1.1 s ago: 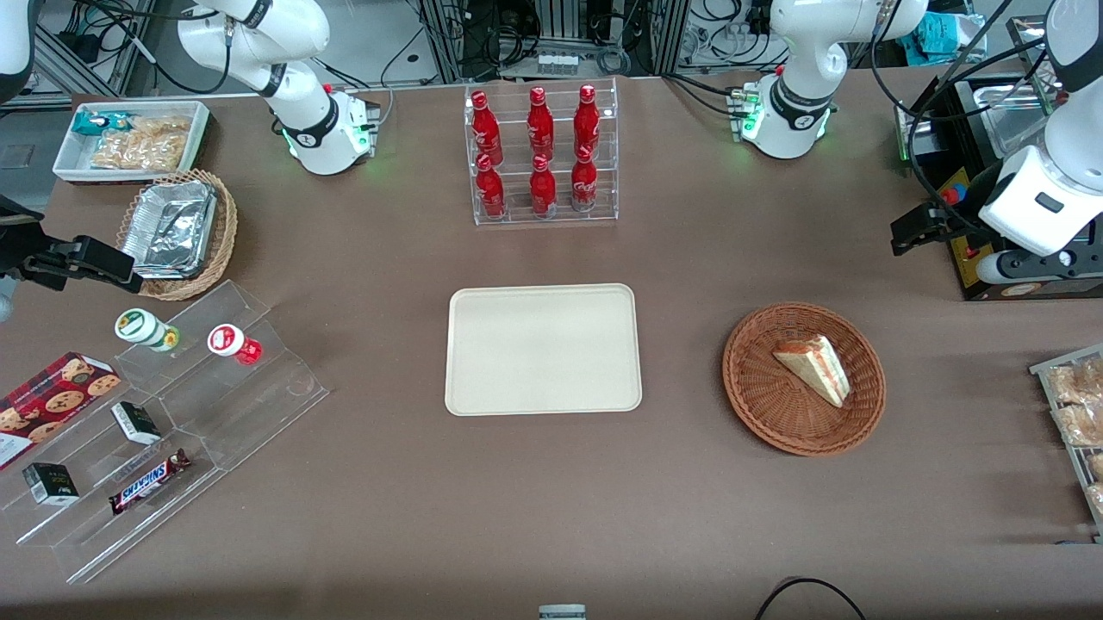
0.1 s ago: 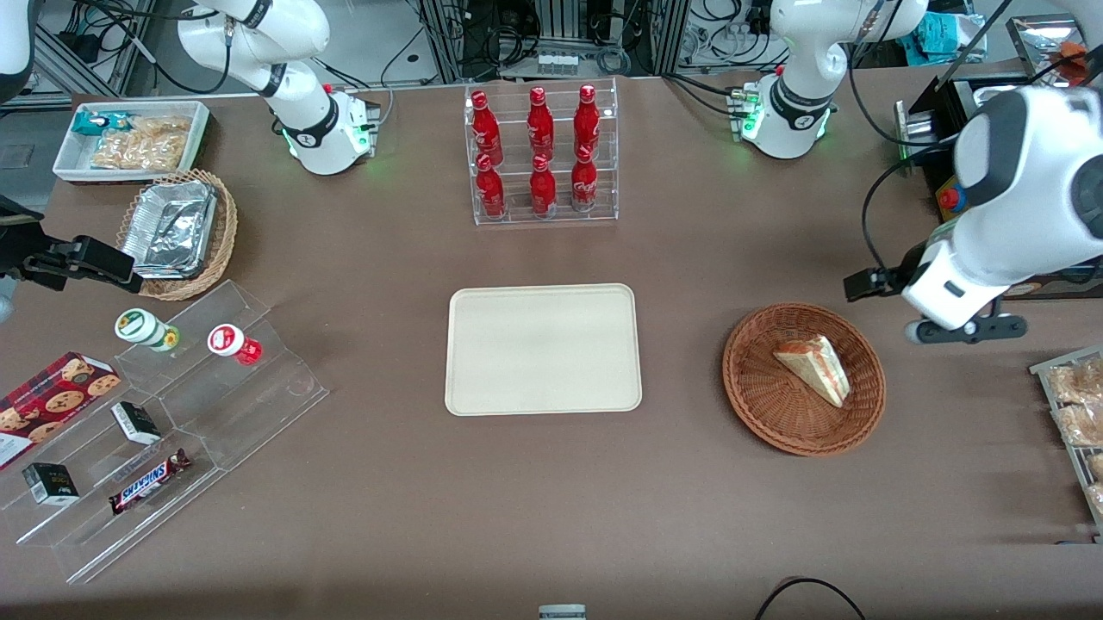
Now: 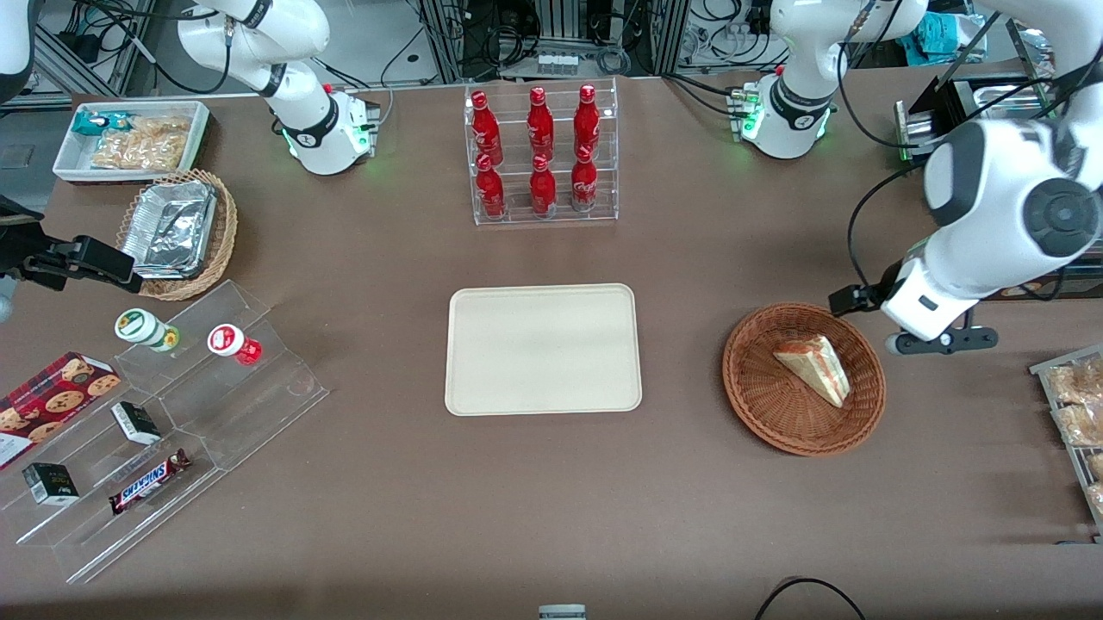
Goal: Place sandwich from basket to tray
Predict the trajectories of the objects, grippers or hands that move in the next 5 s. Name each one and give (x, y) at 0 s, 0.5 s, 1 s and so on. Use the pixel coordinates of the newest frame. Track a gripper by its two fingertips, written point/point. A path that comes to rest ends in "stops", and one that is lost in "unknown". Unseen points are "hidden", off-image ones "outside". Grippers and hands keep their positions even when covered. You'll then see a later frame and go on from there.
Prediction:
triangular sandwich: (817, 367) (817, 367) (817, 367) (817, 367) (817, 366) (825, 354) (738, 369) (643, 350) (553, 332) (539, 334) (538, 341)
gripper: (838, 311)/(894, 306) (825, 342)/(865, 317) (824, 362)/(845, 321) (810, 376)/(830, 337) (801, 371)/(815, 345) (822, 341)/(829, 334) (735, 355)/(743, 351) (628, 330)/(636, 329) (554, 307)/(561, 307) (538, 317)/(545, 316) (536, 325)/(543, 323)

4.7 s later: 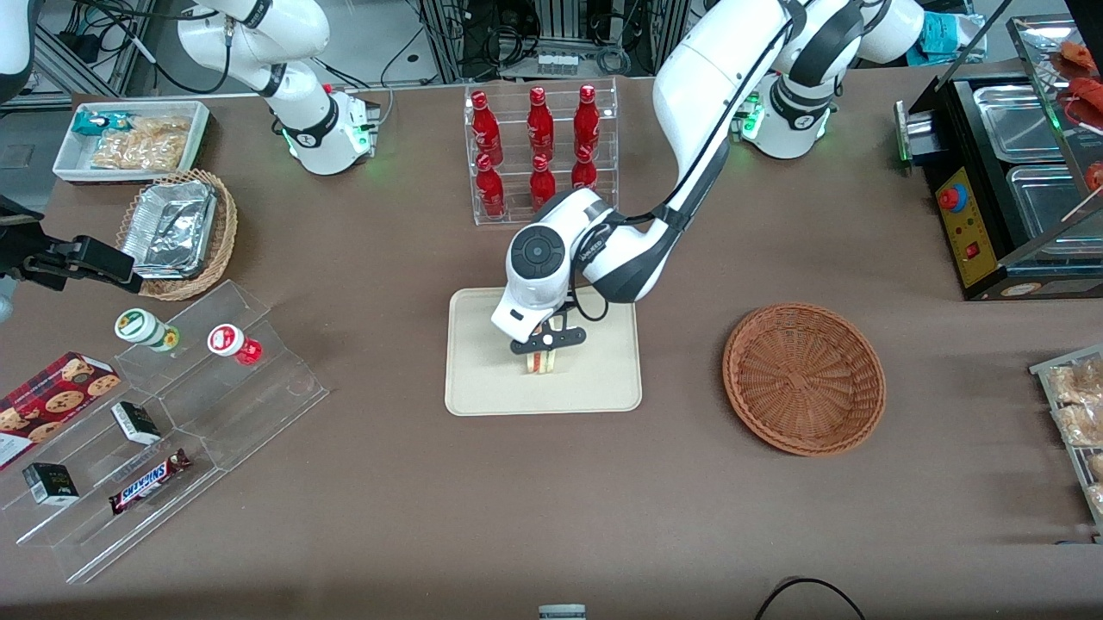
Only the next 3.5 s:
gripper: (536, 319)/(544, 318) (530, 329)/(546, 326) (527, 328)/(574, 318) (611, 328)/(662, 306) (728, 315)/(783, 299) (819, 262)/(881, 255) (875, 247)/(940, 246) unknown

